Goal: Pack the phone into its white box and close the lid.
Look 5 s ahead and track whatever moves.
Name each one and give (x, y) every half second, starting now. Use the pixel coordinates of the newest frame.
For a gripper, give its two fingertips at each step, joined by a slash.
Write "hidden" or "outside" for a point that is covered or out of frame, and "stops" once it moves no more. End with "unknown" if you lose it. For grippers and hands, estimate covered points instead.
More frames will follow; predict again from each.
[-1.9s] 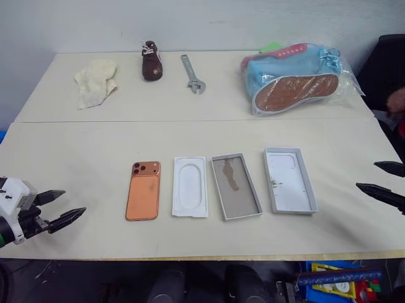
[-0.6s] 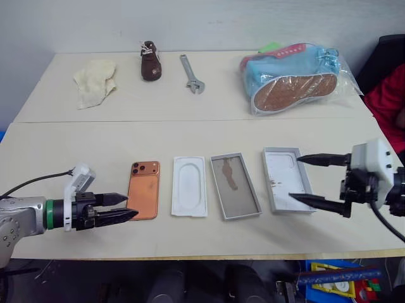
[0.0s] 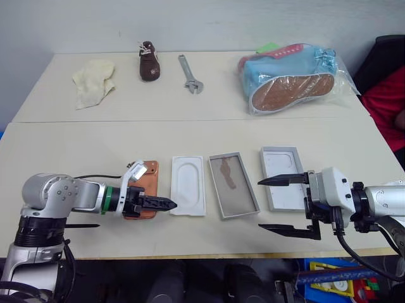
white insert tray: (188, 186) (194, 185) (203, 175) (179, 179) (194, 175) (222, 173) (235, 182) (234, 183) (230, 183) (227, 183) (223, 182)
white box base with grey interior: (236, 186) (236, 186) (240, 184) (236, 184) (232, 185) (234, 186) (234, 186) (235, 185) (231, 184) (227, 184) (223, 184)
left gripper: (177, 205)/(171, 205) (191, 203)/(186, 203) (194, 196)/(191, 197) (168, 201)/(166, 201) (184, 198)/(181, 198) (209, 195)/(207, 196) (224, 200)/(221, 201) (230, 197)/(225, 198) (215, 199)/(210, 189) (200, 200)/(196, 180) (188, 201)/(185, 172)
right gripper: (258, 225)/(257, 184) (255, 222)/(257, 181) (257, 225)/(259, 186) (239, 227)/(239, 200) (223, 217)/(223, 213) (234, 230)/(239, 201) (271, 226)/(280, 190) (266, 227)/(277, 191) (249, 213)/(256, 189) (232, 199)/(235, 188) (219, 188)/(219, 186)

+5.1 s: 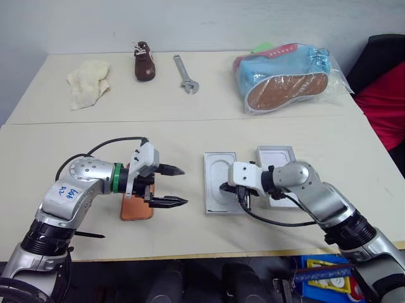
orange phone: (139, 191) (130, 194) (137, 190) (152, 190) (155, 189) (153, 189) (192, 176) (225, 179) (228, 179) (230, 180) (232, 182)
white insert tray: (222, 182) (215, 181) (220, 181) (225, 182) (223, 184) (219, 183) (224, 184) (226, 184) (228, 184) (230, 184) (232, 184)
white box base with grey interior: (222, 184) (215, 182) (220, 182) (225, 184) (223, 186) (219, 184) (224, 185) (226, 185) (228, 185) (230, 185) (232, 186)
white box lid with phone picture: (282, 177) (272, 174) (280, 175) (283, 178) (281, 179) (278, 176) (283, 178) stops
left gripper: (189, 201)/(185, 172) (133, 208)/(128, 193) (118, 200)/(116, 201) (157, 194)/(148, 198) (173, 193)/(166, 196) (163, 201)/(158, 202) (204, 188)/(199, 190) (237, 191)/(232, 192) (244, 189)/(238, 190) (242, 194)/(236, 195) (232, 198)/(228, 198)
right gripper: (220, 188)/(220, 186) (190, 182)/(190, 181) (168, 199)/(168, 197) (166, 196)/(166, 194) (170, 194)/(170, 193) (170, 191)/(170, 189) (252, 203)/(254, 175) (255, 204)/(264, 172) (256, 204)/(266, 173) stops

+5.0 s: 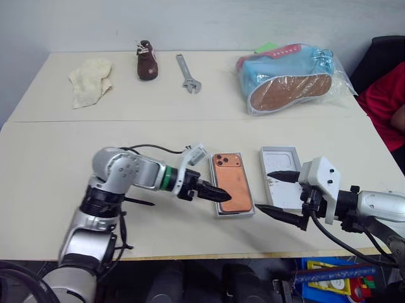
white box lid with phone picture: (286, 179) (289, 179) (281, 175) (235, 159) (218, 164) (201, 170) (200, 173) (216, 177) (232, 180) (240, 183) (236, 183)
left gripper: (232, 198)/(228, 198) (184, 205)/(184, 175) (185, 196)/(186, 163) (178, 195)/(178, 165) (180, 186)/(180, 167) (182, 177)/(181, 169) (190, 170)/(189, 168) (196, 165)/(196, 163) (203, 161)/(202, 159) (217, 170)/(216, 168) (220, 170)/(220, 163)
right gripper: (254, 205)/(266, 175) (257, 186)/(279, 172) (261, 184)/(269, 181) (230, 167)/(234, 169) (213, 169)/(218, 171) (197, 171)/(201, 173) (197, 175)/(201, 177) (221, 196)/(224, 196) (246, 217)/(248, 216) (240, 212)/(242, 210) (251, 199)/(253, 192)

